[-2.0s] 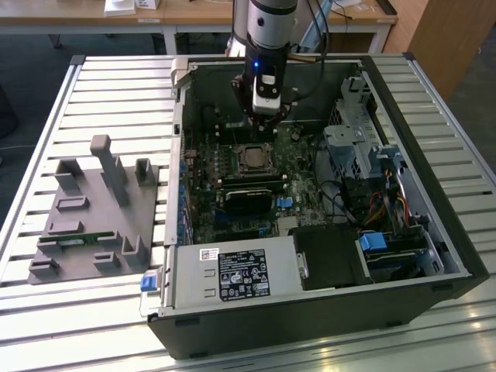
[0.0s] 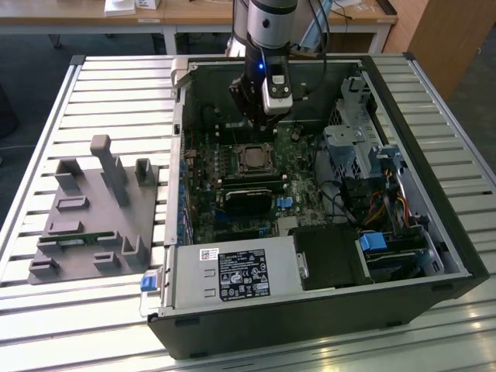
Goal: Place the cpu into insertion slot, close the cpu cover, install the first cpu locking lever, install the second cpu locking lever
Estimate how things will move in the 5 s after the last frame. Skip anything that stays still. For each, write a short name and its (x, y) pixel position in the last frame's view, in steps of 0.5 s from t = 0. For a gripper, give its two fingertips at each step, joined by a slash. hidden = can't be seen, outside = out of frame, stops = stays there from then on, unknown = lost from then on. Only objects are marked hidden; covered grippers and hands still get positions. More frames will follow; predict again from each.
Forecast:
gripper: (262, 166)/(262, 166) (265, 166)/(265, 166) (268, 166)/(268, 166) (268, 166)/(268, 166) (268, 166)/(268, 166) (268, 165)/(268, 165) (267, 166)/(266, 166) (262, 166)/(261, 166) (253, 166)/(252, 166) (243, 166)/(243, 166) (237, 165)/(237, 165)

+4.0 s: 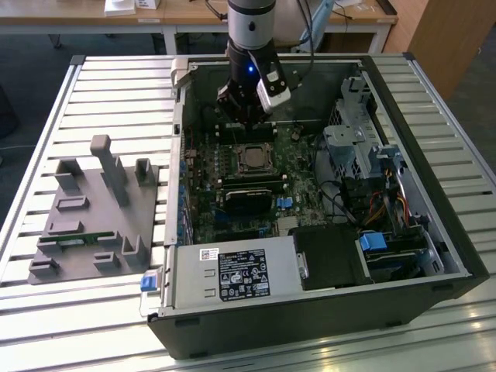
metal CPU locking lever: (234, 136) (234, 136) (234, 136) (234, 136) (234, 136) (234, 136) (234, 136) (234, 136) (235, 136) (237, 135) (247, 137)
gripper: (253, 166)/(252, 166) (243, 166)/(243, 166) (237, 165)/(237, 165) (236, 164)/(236, 164) (231, 163)/(230, 163) (228, 162)/(228, 162) (227, 158)/(227, 158) (227, 155)/(226, 155) (229, 154)/(229, 154) (236, 155)/(236, 155) (247, 155)/(246, 155)

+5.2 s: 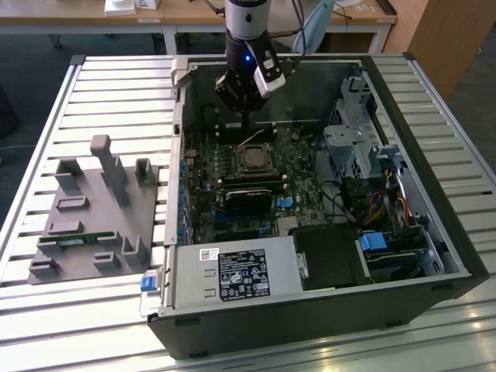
gripper: (251, 155)/(250, 155) (252, 156)/(252, 156) (254, 157)/(254, 157) (256, 157)/(256, 157) (257, 158)/(257, 158) (260, 158)/(260, 158) (262, 159)/(261, 159) (264, 160)/(263, 160) (266, 162)/(265, 162) stops

